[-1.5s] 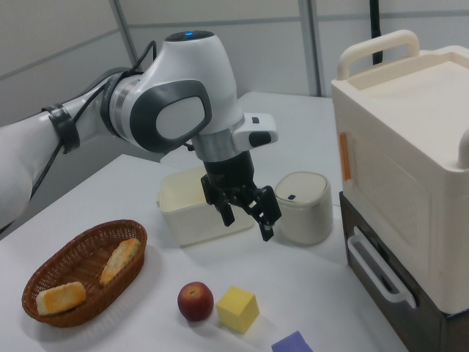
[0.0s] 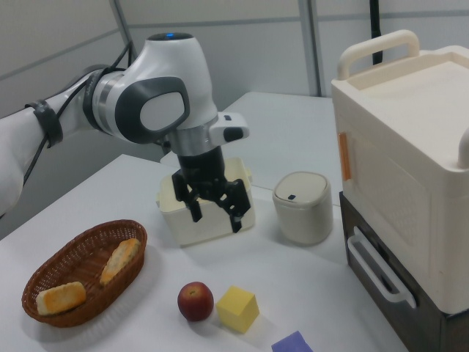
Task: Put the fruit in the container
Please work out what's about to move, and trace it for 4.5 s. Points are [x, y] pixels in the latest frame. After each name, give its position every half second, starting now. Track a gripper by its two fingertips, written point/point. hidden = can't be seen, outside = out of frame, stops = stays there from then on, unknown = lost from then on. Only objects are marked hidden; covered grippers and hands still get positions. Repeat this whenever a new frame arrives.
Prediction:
red apple: [196, 301] [196, 301] [196, 302] [197, 302] [197, 302] [200, 259] [202, 217] [200, 200] [196, 197] [192, 207]
gripper: [238, 230]/[201, 221] [217, 254]/[182, 245] [207, 272]/[173, 264] [206, 296]/[172, 289] [207, 304]/[178, 301] [208, 288]/[183, 286] [206, 232]/[183, 228] [198, 179]/[181, 169] [202, 186]/[181, 172] [206, 204]/[177, 197]

